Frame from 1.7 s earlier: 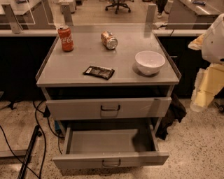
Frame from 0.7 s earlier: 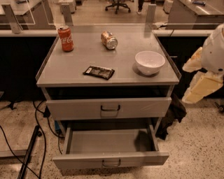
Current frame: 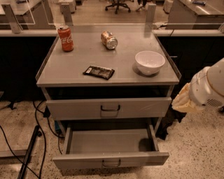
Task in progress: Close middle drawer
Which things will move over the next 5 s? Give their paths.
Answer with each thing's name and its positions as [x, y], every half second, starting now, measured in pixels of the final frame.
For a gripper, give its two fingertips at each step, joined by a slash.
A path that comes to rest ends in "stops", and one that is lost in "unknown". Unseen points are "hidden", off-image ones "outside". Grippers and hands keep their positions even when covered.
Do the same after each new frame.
robot gripper: [172, 103]/[173, 108] [172, 105]/[173, 110] [172, 119]/[173, 125] [171, 137]/[172, 143] [169, 142]/[170, 148] [167, 155]/[167, 160] [162, 165]/[163, 170] [155, 174]/[156, 178] [151, 177]/[153, 178] [148, 175]/[149, 178] [143, 173]/[144, 177]

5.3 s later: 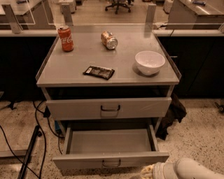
gray drawer with black handle: [111, 146] [111, 146] [111, 146] [111, 146] [111, 144] [111, 142] [111, 138] [110, 134] [110, 130] [110, 127] [110, 126]
robot gripper: [141, 172]/[141, 175] [139, 170]/[139, 172] [138, 169]/[138, 171] [136, 166]/[136, 169] [136, 163]/[136, 166] [135, 159]/[135, 162] [134, 153]/[134, 156] [133, 148]/[133, 151] [133, 143]/[132, 146] [132, 139]/[132, 141] [131, 137]/[131, 140]

